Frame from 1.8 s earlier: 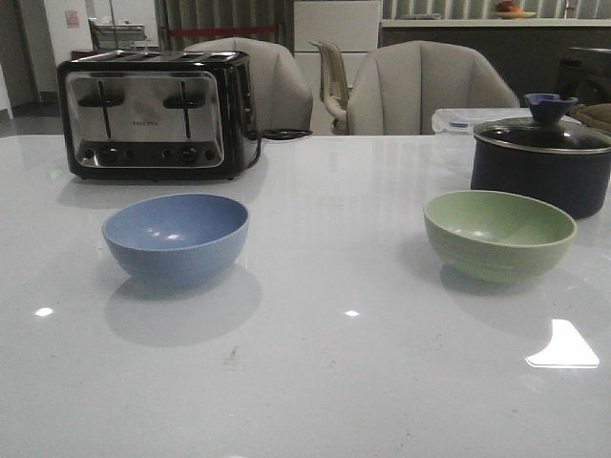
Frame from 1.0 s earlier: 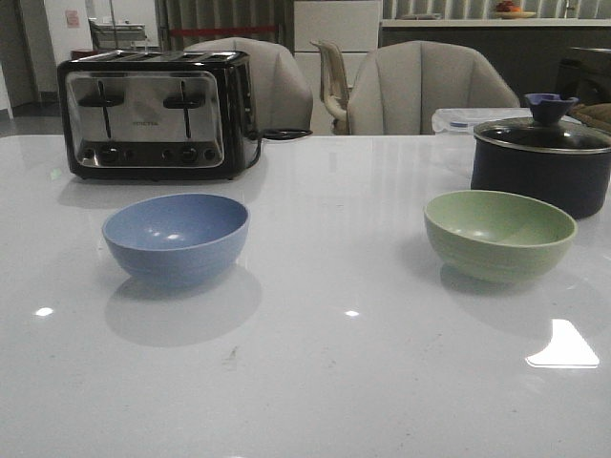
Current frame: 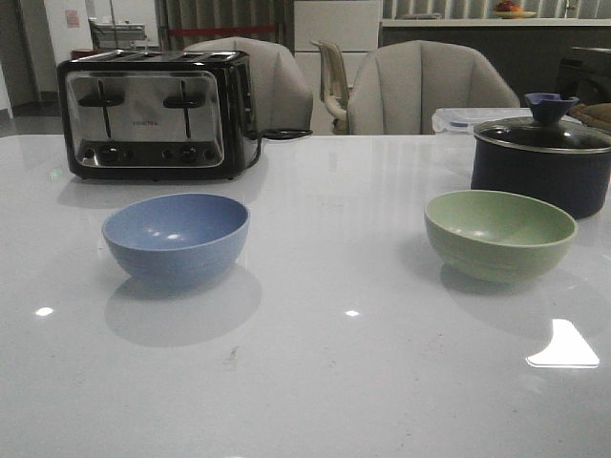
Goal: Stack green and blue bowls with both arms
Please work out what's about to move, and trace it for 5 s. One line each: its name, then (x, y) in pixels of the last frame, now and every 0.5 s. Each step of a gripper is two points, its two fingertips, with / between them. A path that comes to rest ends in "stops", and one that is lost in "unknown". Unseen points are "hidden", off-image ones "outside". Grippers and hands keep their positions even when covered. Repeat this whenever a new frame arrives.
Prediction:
green bowl: (499, 236) (499, 236) (499, 236) (499, 236) (499, 236) (501, 236) (459, 167) (340, 270) (336, 288) (335, 304) (335, 304)
robot's right gripper: outside outside outside (564, 202)/outside (526, 248)/(583, 252) (545, 243)/(566, 245) (496, 169)/(517, 169) (384, 264)/(405, 263) (367, 288)/(408, 286) (454, 154)/(500, 145) outside

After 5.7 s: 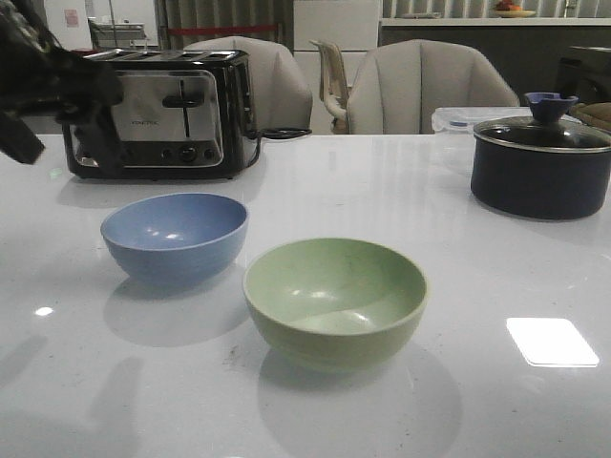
blue bowl: (176, 239) (176, 239) (179, 239) (178, 167) (297, 182) (332, 247) (333, 272) stops
robot's left gripper: (38, 168)/(104, 177) (106, 238)/(159, 246) (120, 246)/(136, 249) (113, 178)/(125, 180) (252, 147)/(264, 149) (282, 238)/(294, 242) (254, 194)/(301, 208) (118, 18)/(172, 22) outside outside outside

